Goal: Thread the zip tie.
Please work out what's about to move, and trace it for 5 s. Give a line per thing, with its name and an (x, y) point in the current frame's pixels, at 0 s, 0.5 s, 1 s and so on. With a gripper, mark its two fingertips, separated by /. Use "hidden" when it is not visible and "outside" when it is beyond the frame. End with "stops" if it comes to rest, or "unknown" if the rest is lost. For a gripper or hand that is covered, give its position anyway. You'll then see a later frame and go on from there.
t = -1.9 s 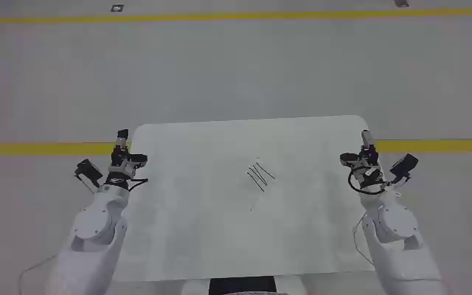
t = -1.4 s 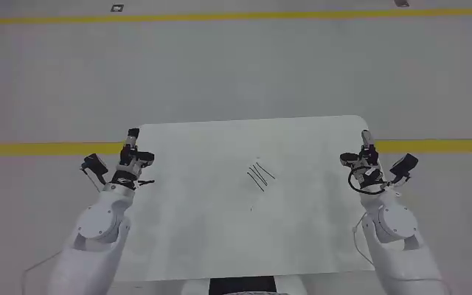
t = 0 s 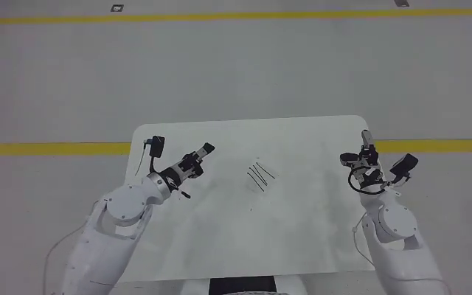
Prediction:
robot's left gripper: (199, 165)/(212, 145) (218, 171)/(241, 154) (223, 173)/(245, 157) (235, 173)/(260, 162) (235, 173)/(262, 162) (234, 174)/(261, 161) (236, 174)/(265, 162) (235, 177)/(265, 167) (235, 177)/(265, 167) (230, 162)/(263, 164) (229, 149)/(260, 169)

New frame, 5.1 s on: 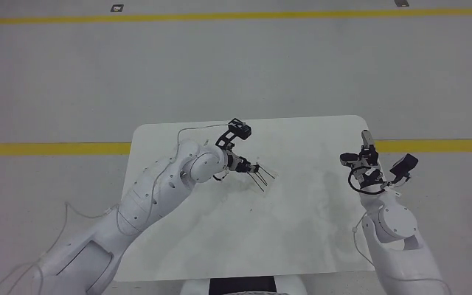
robot's left gripper: (229, 149)/(260, 170) (233, 154)/(255, 186) (235, 152)/(251, 187) (242, 152)/(254, 188) (242, 152)/(256, 188) (242, 151)/(257, 183) (246, 158)/(256, 178) (249, 166)/(253, 177) (250, 167)/(255, 180) (252, 165)/(257, 183) (254, 167)/(258, 183)

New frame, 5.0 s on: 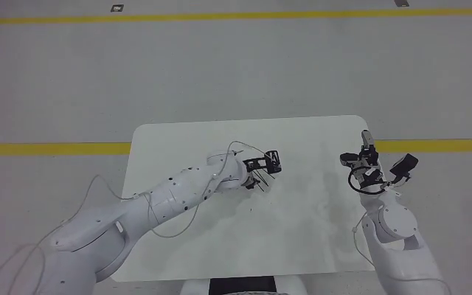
robot's left gripper: (254, 167)/(258, 183) (254, 164)/(256, 182) (253, 164)/(254, 182) (254, 165)/(255, 180) (256, 169)/(256, 174) (256, 171)/(256, 172) (256, 172)/(256, 172) (258, 164)/(257, 182) (257, 170)/(256, 178) (259, 173)/(259, 173) (259, 172)/(259, 173)

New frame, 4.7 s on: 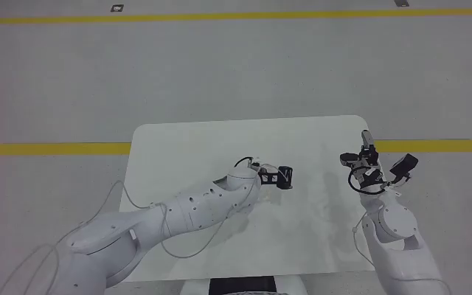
robot's left gripper: (259, 172)/(259, 172) (260, 165)/(258, 181) (258, 167)/(257, 178) (258, 170)/(257, 174) (260, 171)/(260, 171) (258, 173)/(258, 174) (251, 164)/(251, 165) (249, 165)/(249, 165) (241, 161)/(241, 162) (233, 162)/(233, 163) (227, 161)/(227, 161)

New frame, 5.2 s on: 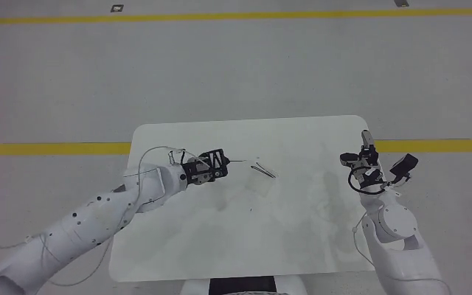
black zip tie: (234, 161) (228, 160) (222, 159) (220, 159) (218, 159) (219, 166) (223, 167) (225, 172) (227, 176) (229, 179) (232, 182)
robot's left gripper: (227, 161)/(228, 161) (223, 160)/(223, 160) (214, 159)/(214, 159) (213, 159)/(213, 159) (211, 159)/(211, 159) (212, 165)/(212, 165) (216, 166)/(216, 166) (215, 168)/(215, 169) (222, 177)/(222, 177) (226, 180)/(226, 181) (226, 180)/(226, 180)
robot's right gripper: (369, 128)/(347, 153) (349, 126)/(334, 154) (293, 137)/(298, 165) (292, 138)/(298, 165) (272, 137)/(280, 162) (258, 138)/(264, 165) (259, 140)/(257, 170) (253, 151)/(250, 184) (253, 152)/(246, 190) stops

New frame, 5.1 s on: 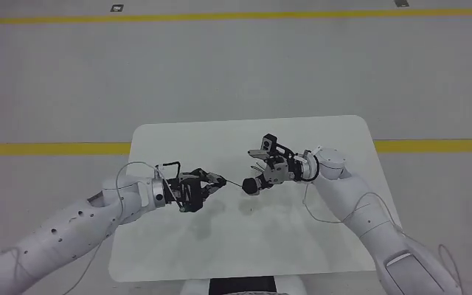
black zip tie: (232, 183) (232, 182) (232, 181) (232, 181) (232, 181) (232, 181) (234, 176) (237, 162) (240, 149) (239, 145) (243, 139)
robot's left gripper: (227, 180)/(227, 180) (227, 179)/(227, 179) (227, 179)/(227, 179) (227, 179)/(227, 179) (227, 179)/(227, 179) (227, 179)/(227, 179) (227, 178)/(227, 181) (219, 156)/(224, 203) stops
robot's right gripper: (250, 150)/(244, 190) (243, 152)/(240, 191) (232, 173)/(232, 181) (230, 178)/(230, 188) (231, 183)/(231, 183) (230, 183)/(230, 184) (231, 183)/(231, 183) (233, 172)/(233, 173) (237, 149)/(237, 149) (236, 145)/(236, 146) (244, 137)/(244, 137)

